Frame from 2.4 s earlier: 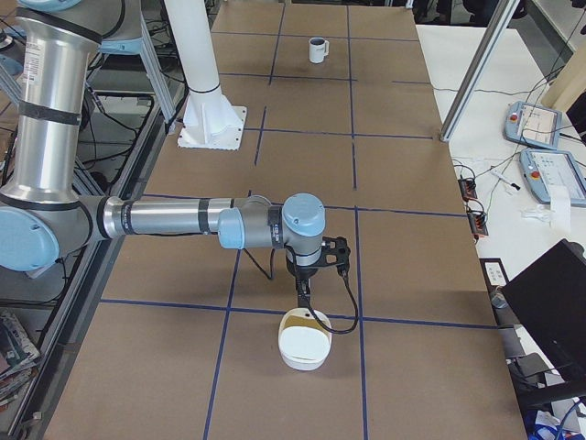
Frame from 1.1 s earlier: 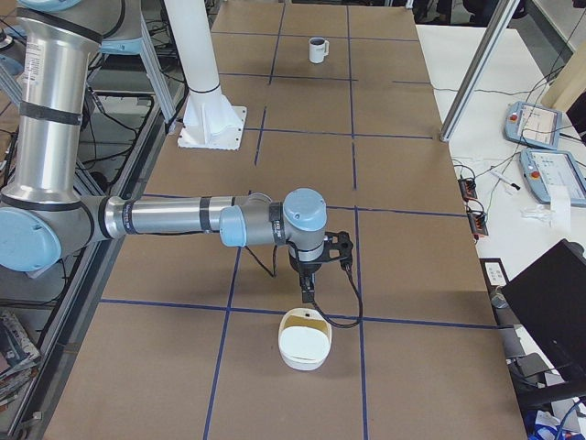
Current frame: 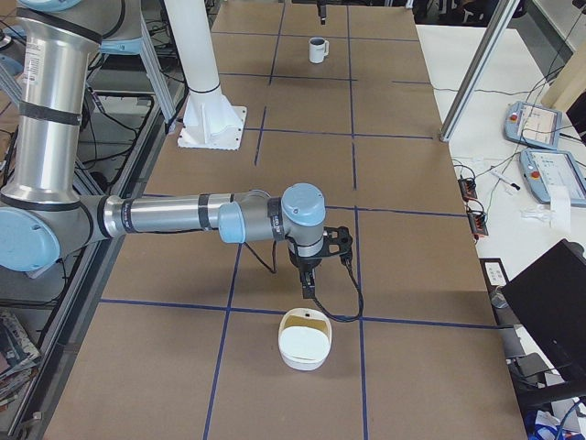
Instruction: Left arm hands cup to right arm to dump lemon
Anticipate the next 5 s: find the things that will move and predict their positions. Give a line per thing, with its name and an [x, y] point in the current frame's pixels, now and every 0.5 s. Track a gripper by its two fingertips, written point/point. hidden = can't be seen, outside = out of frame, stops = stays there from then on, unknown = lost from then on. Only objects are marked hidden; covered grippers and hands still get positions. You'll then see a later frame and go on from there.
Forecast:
white mug: [318, 50] [318, 50] [317, 50] [316, 50] [315, 50] [323, 48] [335, 50] [342, 52] [346, 58] [348, 69] [346, 77]
robot's left gripper: [320, 19]/[323, 27] [314, 33]/[317, 41] [312, 36]/[314, 44] [313, 42]/[313, 44] [312, 42]/[312, 42] [320, 39]/[320, 39] [332, 40]/[332, 41] [338, 42]/[338, 43] [341, 47]/[341, 47] [345, 60]/[345, 60] [348, 70]/[349, 70]
robot's right gripper: [306, 263]/[309, 293] [306, 263]/[308, 294] [305, 264]/[308, 295] [305, 264]/[308, 295] [306, 264]/[308, 295] [315, 252]/[323, 281] [338, 216]/[355, 238] [349, 193]/[368, 213] [353, 170]/[372, 188] [344, 133]/[361, 148] [328, 104]/[342, 115]

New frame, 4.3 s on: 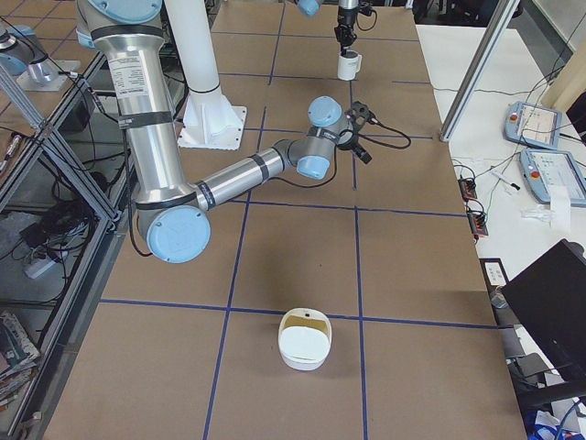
white mug: [348, 66] [347, 75] [345, 83] [343, 90] [338, 94] [333, 97] [331, 98] [330, 97] [329, 96] [331, 99] [333, 102]
robot's left gripper: [343, 56]/[343, 56] [348, 67]/[349, 68] [345, 74]/[346, 74] [337, 80]/[337, 80] [329, 86]/[329, 86] [325, 88]/[326, 88] [325, 88]/[326, 88] [325, 88]/[325, 88] [322, 87]/[323, 88] [322, 72]/[333, 76] [330, 61]/[342, 67]
robot's right gripper: [349, 145]/[367, 160] [333, 110]/[348, 121] [323, 100]/[337, 110] stops

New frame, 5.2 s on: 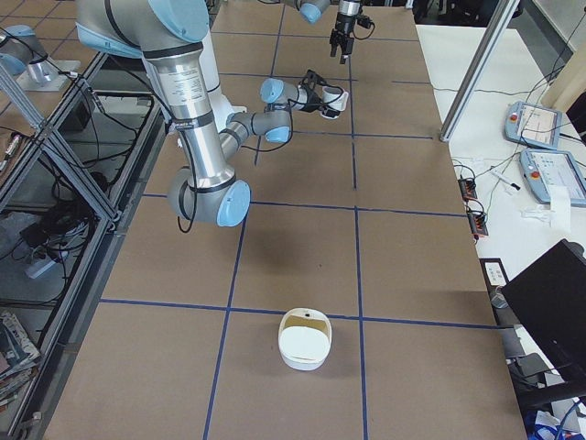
white mug: [334, 103] [346, 122] [336, 158] [311, 207] [289, 251] [302, 254] [314, 256] [324, 254] [322, 262] [318, 269] [317, 270]
lemon slice: hidden hidden hidden hidden [287, 253] [300, 258] [312, 261] hidden [315, 290] hidden hidden
robot's left gripper: [333, 60]/[342, 66] [337, 45]/[336, 53] [338, 33]/[334, 41] stops
robot's right gripper: [327, 104]/[339, 114] [340, 121]/[351, 133] [337, 148]/[349, 163] [314, 189]/[326, 208] [284, 243]/[294, 267] [296, 239]/[300, 266] [316, 234]/[314, 258] [332, 235]/[325, 250] [331, 247]/[324, 250] [326, 261]/[318, 254] [326, 263]/[318, 254]

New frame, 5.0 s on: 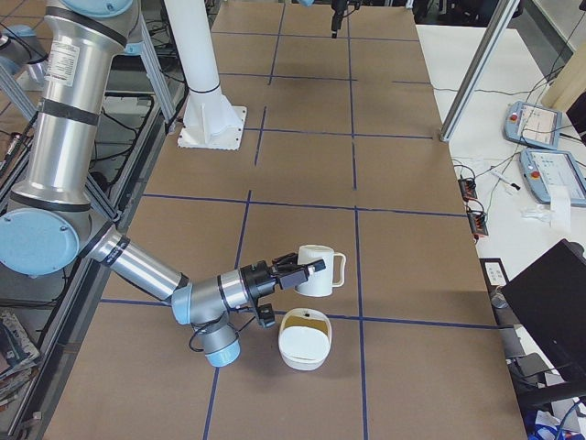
white mug: [317, 270] [315, 270] [313, 270] [313, 271] [315, 271] [317, 271] [340, 233] [365, 193] [375, 157] [364, 125] [357, 118]
robot's left gripper: [338, 32]/[334, 41] [338, 33]/[334, 41] [338, 33]/[334, 41] [338, 33]/[334, 41] [337, 33]/[334, 41] [337, 32]/[334, 40] [337, 32]/[334, 41] [337, 39]/[335, 47] [340, 49]/[338, 56] [338, 59]/[341, 67] [344, 71]/[351, 79]
robot's right gripper: [326, 263]/[318, 254] [324, 255]/[318, 255] [320, 249]/[317, 261] [314, 253]/[314, 277] [311, 262]/[314, 292] [316, 259]/[325, 289] [346, 230]/[358, 254] [374, 191]/[387, 210] [367, 155]/[378, 169] [360, 126]/[369, 137] [350, 115]/[357, 123]

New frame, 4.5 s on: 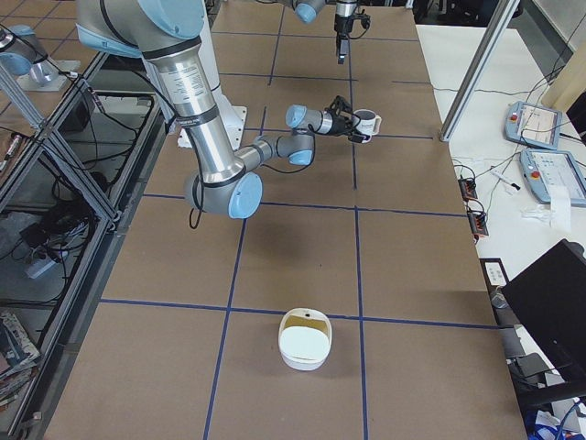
white mug: [364, 126] [357, 119] [350, 112] [346, 108] [344, 107] [343, 106] [342, 106] [342, 106] [342, 106] [347, 100] [354, 90]
robot's left gripper: [338, 59]/[340, 66] [344, 71]/[351, 78] [340, 79]/[348, 87] [335, 85]/[342, 93] [336, 88]/[341, 94] [337, 93]/[342, 98] [337, 97]/[341, 101] [337, 99]/[338, 100] [338, 100]/[338, 100] [337, 100]/[338, 100] [344, 97]/[345, 97]
robot's right gripper: [360, 127]/[369, 138] [350, 115]/[358, 123] [343, 112]/[350, 120] [343, 111]/[350, 118] [342, 109]/[349, 117] [340, 108]/[347, 116] [339, 108]/[346, 116] [339, 108]/[346, 116] [335, 111]/[343, 119] stops

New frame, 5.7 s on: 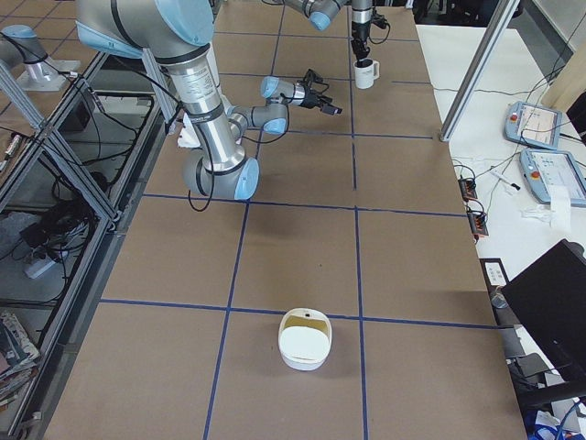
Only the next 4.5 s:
white mug: [365, 74] [352, 59] [338, 44] [328, 38] [325, 41] [324, 46] stops
robot's left gripper: [359, 69]/[360, 69] [347, 47]/[347, 48] [336, 32]/[336, 32] [326, 31]/[326, 31] [326, 36]/[325, 36] [325, 41]/[325, 41] [321, 44]/[321, 44] [321, 42]/[321, 45] [328, 30]/[326, 36] [332, 2]/[328, 9]
robot's right gripper: [333, 102]/[341, 112] [342, 105]/[352, 116] [354, 117]/[364, 130] [362, 134]/[372, 151] [364, 149]/[373, 169] [365, 152]/[374, 172] [365, 152]/[373, 172] [364, 153]/[373, 174] [358, 173]/[367, 194] [347, 214]/[360, 237]

